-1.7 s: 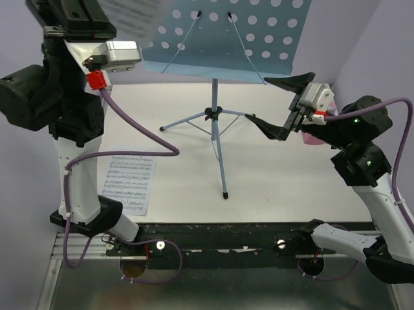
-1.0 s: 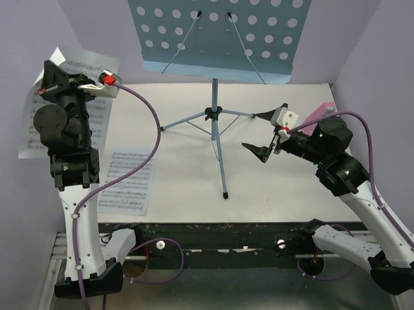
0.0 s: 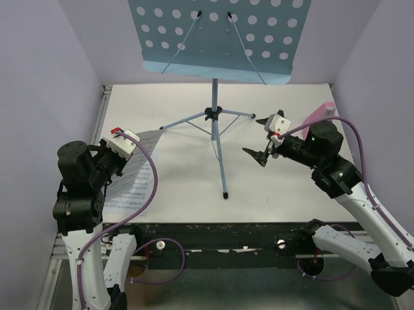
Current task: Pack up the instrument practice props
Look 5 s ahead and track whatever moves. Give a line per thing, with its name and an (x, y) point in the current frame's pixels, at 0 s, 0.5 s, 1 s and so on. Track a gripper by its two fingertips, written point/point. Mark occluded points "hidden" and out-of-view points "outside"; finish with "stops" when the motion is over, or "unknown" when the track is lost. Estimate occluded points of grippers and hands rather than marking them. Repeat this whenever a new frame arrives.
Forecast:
sheet music page: (128, 165) (133, 172) (133, 176) (129, 177) (125, 180) (128, 178) stops
robot's left gripper: (130, 145)/(130, 145) (127, 137)/(127, 137) (125, 143)/(125, 143) (123, 144)/(123, 144) (119, 146)/(119, 146) (114, 145)/(119, 150) (120, 135)/(127, 141) (159, 131)/(169, 145) (175, 98)/(183, 110) (190, 100)/(196, 113) (188, 104)/(193, 117)
robot's right gripper: (243, 147)/(255, 121) (240, 147)/(252, 122) (243, 144)/(256, 120) (244, 144)/(258, 119) (244, 145)/(257, 120) (243, 148)/(256, 123) (247, 154)/(259, 130) (241, 168)/(248, 146) (224, 152)/(235, 135) (214, 144)/(226, 129) (215, 139)/(225, 128)

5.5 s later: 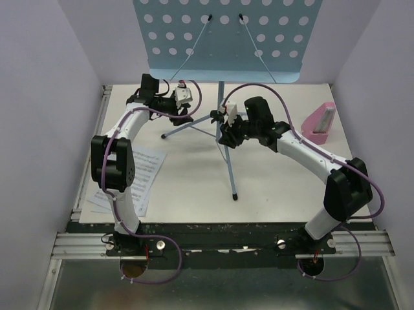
light blue music stand: (224, 71) (226, 68) (223, 68) (223, 66) (226, 65) (231, 66) (233, 67) (234, 68) (240, 77) (244, 83) (244, 83)
sheet music page: (128, 178) (128, 178) (128, 179) (130, 183) stops
sheet music page: (127, 181) (127, 181) (127, 182) (126, 186) stops
robot's left gripper: (191, 109)/(194, 122) (197, 123)/(198, 136) (192, 130)/(195, 148) (190, 145)/(195, 162) (180, 146)/(185, 163) (171, 141)/(177, 158) (179, 137)/(187, 151) (196, 134)/(204, 147) (210, 155)/(215, 169) (200, 137)/(204, 155) (209, 99)/(214, 114)
robot's right gripper: (221, 140)/(225, 133) (222, 136)/(226, 131) (222, 137)/(225, 132) (231, 123)/(233, 120) (237, 114)/(238, 111) (243, 119)/(243, 114) (250, 126)/(261, 110) (235, 126)/(247, 119) (232, 126)/(244, 121) (240, 136)/(252, 129) (244, 150)/(254, 141)

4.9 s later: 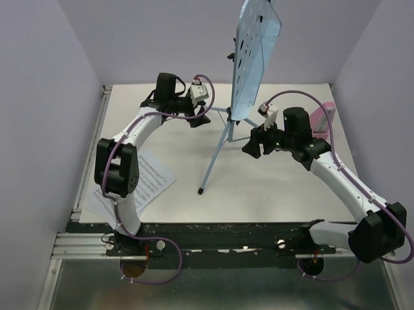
robot's left gripper: (206, 104)/(211, 120) (223, 91)/(226, 106) (210, 103)/(212, 120) (224, 104)/(226, 115) (220, 116)/(221, 117) (204, 122)/(205, 124) (201, 125)/(202, 126) stops
robot's right gripper: (243, 149)/(254, 140) (246, 154)/(256, 144) (246, 155)/(256, 146) (245, 155)/(255, 145) (243, 149)/(253, 140) (236, 141)/(245, 132) (231, 132)/(236, 121) (229, 131)/(232, 123) (228, 129)/(229, 125) (226, 130)/(227, 124) (224, 129)/(225, 124)

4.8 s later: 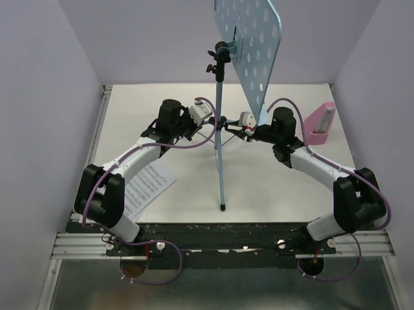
robot's right gripper: (224, 129)/(225, 125) (225, 129)/(225, 125) (226, 144)/(222, 134) (240, 144)/(246, 130) (232, 135)/(238, 133) (227, 130)/(229, 131) (225, 127)/(228, 129) (228, 127)/(228, 127) (229, 128)/(229, 128) (231, 143)/(230, 132) (246, 145)/(256, 135)

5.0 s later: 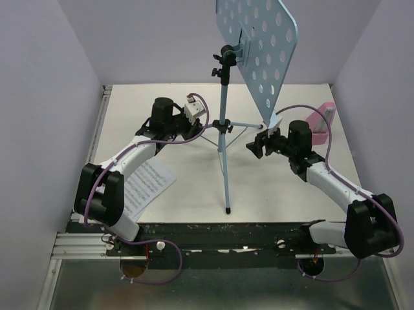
robot's right gripper: (246, 145)/(256, 135) (232, 134)/(236, 130) (230, 130)/(232, 128) (231, 132)/(231, 131) (230, 134)/(230, 132) (233, 146)/(233, 135) (237, 148)/(246, 138) (230, 137)/(236, 132) (229, 134)/(235, 130) (230, 134)/(236, 130) (242, 130)/(251, 127)

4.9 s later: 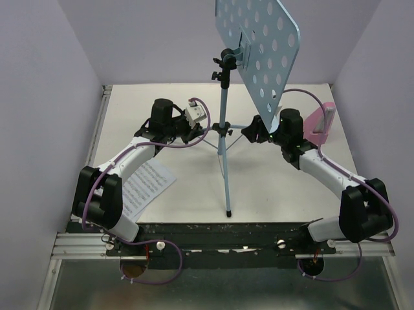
robot's left gripper: (204, 131)/(205, 133) (204, 131)/(205, 133) (204, 131)/(205, 133) (204, 131)/(205, 133) (204, 132)/(205, 133) (204, 132)/(205, 133) (204, 131)/(205, 133) (204, 131)/(205, 133) (204, 131)/(205, 132) (200, 130)/(201, 133) (190, 136)/(196, 148)
robot's right gripper: (241, 131)/(249, 128) (235, 124)/(245, 120) (228, 133)/(238, 128) (231, 135)/(242, 130) (243, 130)/(256, 127) (235, 125)/(246, 122) (232, 131)/(242, 126) (232, 135)/(243, 131) (240, 136)/(251, 128) (235, 134)/(240, 120) (232, 130)/(232, 124)

